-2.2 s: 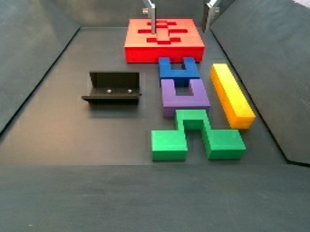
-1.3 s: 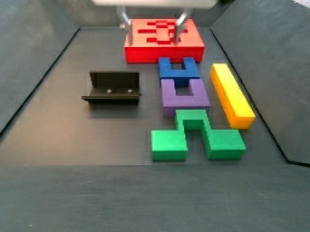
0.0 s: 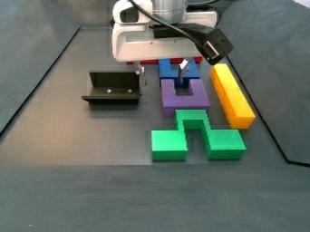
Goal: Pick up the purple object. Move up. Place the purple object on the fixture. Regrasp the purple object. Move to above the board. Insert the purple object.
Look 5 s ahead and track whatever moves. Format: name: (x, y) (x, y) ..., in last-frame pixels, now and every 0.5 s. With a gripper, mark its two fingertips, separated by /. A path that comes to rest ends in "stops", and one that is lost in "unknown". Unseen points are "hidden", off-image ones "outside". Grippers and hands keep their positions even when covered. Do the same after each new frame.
purple U-shaped block: (185, 98) (180, 98) (177, 99) (179, 98) (180, 96) (177, 86) (174, 75) (148, 61) (128, 48) (119, 48) (114, 50)
gripper: (144, 83)/(177, 81) (139, 90)/(172, 88) (149, 90)/(164, 89) (151, 88)/(165, 87) (152, 87)/(166, 86) (150, 74)/(166, 74) (142, 64)/(159, 64) (122, 46)/(139, 47) (106, 26)/(124, 29) (94, 15)/(112, 20) (89, 22)/(107, 26)

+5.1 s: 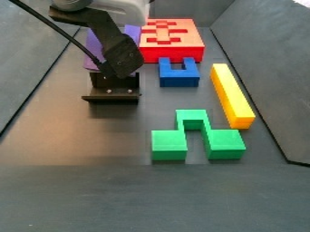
purple U-shaped block: (112, 50) (110, 61) (110, 71) (110, 77) stops
gripper: (88, 23)/(106, 27) (87, 38)/(104, 40) (89, 55)/(105, 57) (78, 57)/(113, 60) (67, 37)/(105, 42) (55, 11)/(97, 14) (57, 6)/(97, 5) (55, 0)/(94, 1) (54, 0)/(89, 4) (60, 14)/(96, 17) (72, 33)/(108, 35)

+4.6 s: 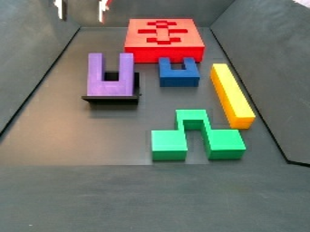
purple U-shaped block: (110, 77) (110, 77) (110, 77) (110, 77) (110, 77) (110, 77) (108, 75) (105, 74) (104, 74) (97, 54) (82, 1)
gripper: (63, 20)/(99, 23) (74, 36)/(110, 38) (75, 44)/(111, 45) (77, 53)/(112, 55) (74, 59)/(110, 61) (73, 66)/(109, 69) (84, 65)/(100, 66) (83, 64)/(99, 65) (81, 64)/(98, 65) (71, 38)/(89, 40) outside

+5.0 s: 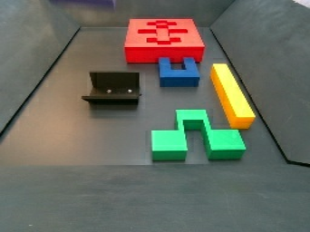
purple U-shaped block: (82, 1) hidden hidden hidden hidden hidden hidden (153, 2) (155, 4) (160, 6) (163, 7)

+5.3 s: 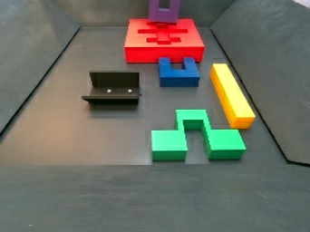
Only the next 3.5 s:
purple U-shaped block: (164, 8) (165, 9) (164, 9) (162, 8) (162, 9) (163, 12) (163, 16) (162, 18)
gripper: outside outside outside outside outside/(156, 0) (146, 2)/(157, 3) (146, 8)/(156, 9) (145, 15)/(155, 15)

